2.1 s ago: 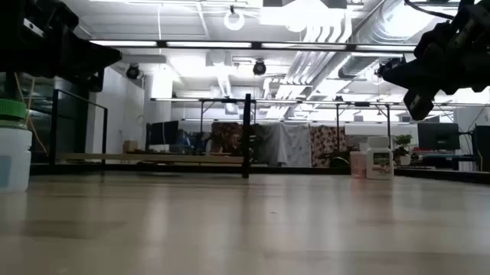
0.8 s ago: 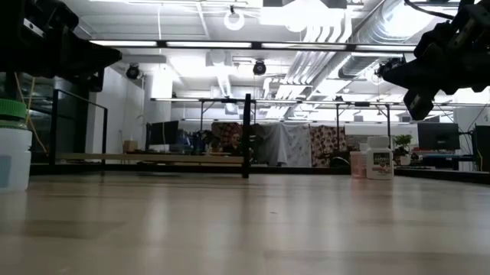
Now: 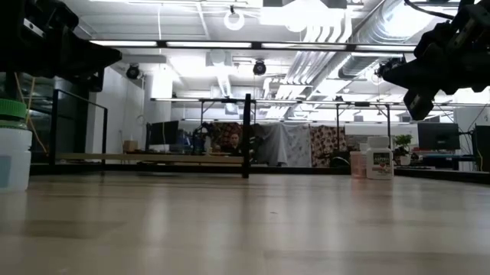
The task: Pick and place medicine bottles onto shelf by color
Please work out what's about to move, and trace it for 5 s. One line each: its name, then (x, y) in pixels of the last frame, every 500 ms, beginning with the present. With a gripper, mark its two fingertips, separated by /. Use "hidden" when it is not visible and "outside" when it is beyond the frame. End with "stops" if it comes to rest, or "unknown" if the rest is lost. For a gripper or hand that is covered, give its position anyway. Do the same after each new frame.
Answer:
robot's right gripper: (383, 79)/(383, 79) (383, 79)/(383, 79) (383, 79)/(383, 79) (383, 79)/(383, 79) (383, 79)/(383, 79) (383, 79)/(383, 79) (383, 79)/(383, 79) (383, 79)/(383, 79) (382, 79)/(382, 79) (373, 51)/(373, 51) (366, 76)/(375, 83)

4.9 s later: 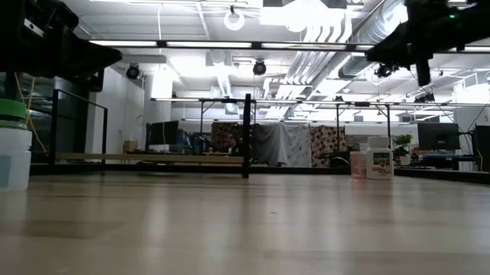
white aspirin bottle: (380, 158) (380, 158) (385, 158) (394, 158) (399, 158) (401, 158) (400, 157) (377, 136) (322, 109) (261, 84) (206, 69)
robot's left gripper: (121, 56)/(121, 55) (121, 56)/(121, 55) (121, 56)/(121, 55) (121, 56)/(121, 56) (121, 56)/(121, 55) (121, 56)/(121, 56) (121, 56)/(121, 55) (122, 50)/(121, 49) (126, 26)/(114, 9) (161, 34)/(147, 7) (182, 68)/(174, 44)
robot's right gripper: (364, 58)/(365, 62) (370, 116)/(395, 119) (362, 139)/(388, 142) (360, 140)/(386, 143) (375, 139)/(401, 141) (390, 145)/(417, 145) (388, 144)/(407, 144) (368, 113)/(379, 117) (318, 80)/(324, 95) (273, 53)/(278, 71) (201, 47)/(208, 62)

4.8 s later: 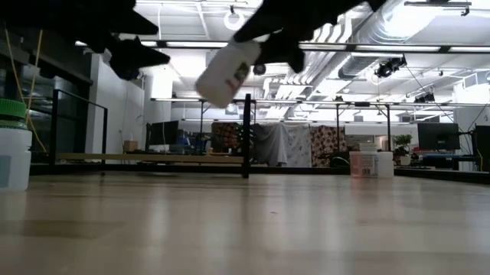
white aspirin bottle: (228, 73) (181, 65) (165, 55) (159, 64) (152, 72) (156, 82) (195, 106) (209, 123) (214, 131) (214, 136) (215, 136)
robot's left gripper: (171, 59)/(161, 34) (182, 78)/(171, 53) (183, 74)/(170, 48) (176, 82)/(170, 69) (147, 82)/(154, 77) (163, 91)/(173, 89) (199, 114)/(210, 110) (211, 126)/(223, 125) (211, 141)/(223, 140) (212, 143)/(226, 141) (213, 145)/(230, 144)
robot's right gripper: (234, 43)/(239, 61) (182, 35)/(190, 51) (172, 20)/(180, 38) (177, 16)/(189, 42) (253, 94)/(264, 95) (276, 70)/(288, 85) (265, 27)/(274, 48) stops

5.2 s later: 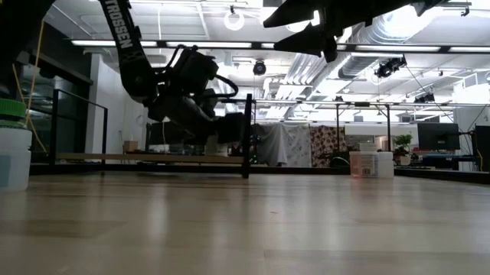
robot's left gripper: (213, 141)/(230, 141) (204, 127)/(220, 128) (206, 120)/(222, 120) (204, 143)/(221, 143) (206, 141)/(222, 143) (203, 136)/(227, 137) (206, 101)/(229, 102) (191, 119)/(211, 118) (195, 128)/(196, 128) (199, 135)/(199, 135) (201, 135)/(201, 135)

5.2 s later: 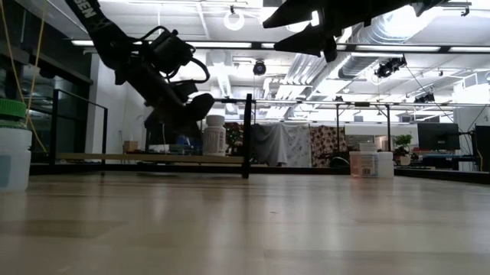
robot's left gripper: (199, 138)/(199, 138) (210, 139)/(210, 139) (214, 130)/(214, 130) (221, 142)/(221, 142) (221, 108)/(221, 108) (185, 16)/(185, 16) outside stops
robot's right gripper: (263, 26)/(273, 47) (263, 26)/(273, 47) (263, 26)/(273, 47) (263, 26)/(273, 47) (264, 27)/(273, 47) (264, 29)/(274, 48) (291, 81)/(309, 88) (343, 140)/(365, 141) (343, 146)/(366, 148) (346, 147)/(366, 149) (347, 148)/(363, 150)

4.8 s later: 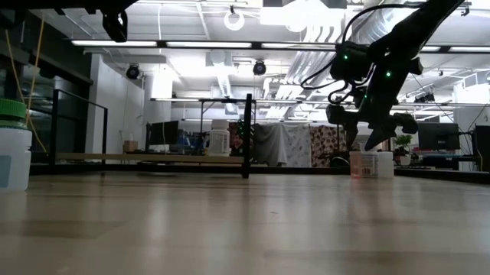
small pink bottle: (356, 165) (356, 165) (356, 165) (355, 162) (332, 139) (257, 77) (208, 87) (209, 114) (192, 96) (184, 118) (202, 130)
robot's right gripper: (348, 148)/(365, 150) (347, 154)/(363, 156) (347, 159)/(362, 161) (349, 159)/(359, 160) (327, 131)/(336, 132) (252, 45)/(259, 49) (195, 77)/(204, 80) (202, 114)/(211, 114) (182, 88)/(191, 89) (177, 108)/(184, 110) (195, 121)/(202, 121)

